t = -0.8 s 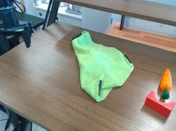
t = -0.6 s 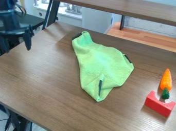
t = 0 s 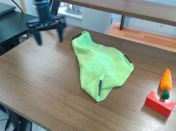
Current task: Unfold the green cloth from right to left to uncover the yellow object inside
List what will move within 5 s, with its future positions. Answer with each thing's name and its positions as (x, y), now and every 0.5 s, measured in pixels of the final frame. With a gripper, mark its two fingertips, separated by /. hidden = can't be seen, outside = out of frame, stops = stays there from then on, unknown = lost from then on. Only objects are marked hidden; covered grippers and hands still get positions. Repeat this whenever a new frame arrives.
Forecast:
green cloth: (100, 65) (100, 65) (100, 65) (100, 65) (100, 65) (101, 65) (103, 65) stops
black robot gripper: (40, 45)/(61, 42) (75, 44)/(95, 40) (95, 49)/(113, 45) (113, 53)/(130, 49) (123, 58)/(140, 54) (122, 62)/(138, 59) (124, 63)/(135, 61) (125, 64)/(132, 62) (123, 63)/(130, 61) (124, 62)/(129, 61) (119, 57)/(123, 55)

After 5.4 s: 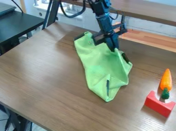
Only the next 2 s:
green cloth: (103, 65) (102, 66) (99, 66) (93, 65) (86, 65)
yellow toy banana: hidden hidden (90, 60) (86, 61) (81, 61)
black robot gripper: (113, 51)/(117, 50) (87, 58)/(91, 56) (65, 55)/(69, 53) (52, 55)/(57, 53) (39, 56)/(44, 54)

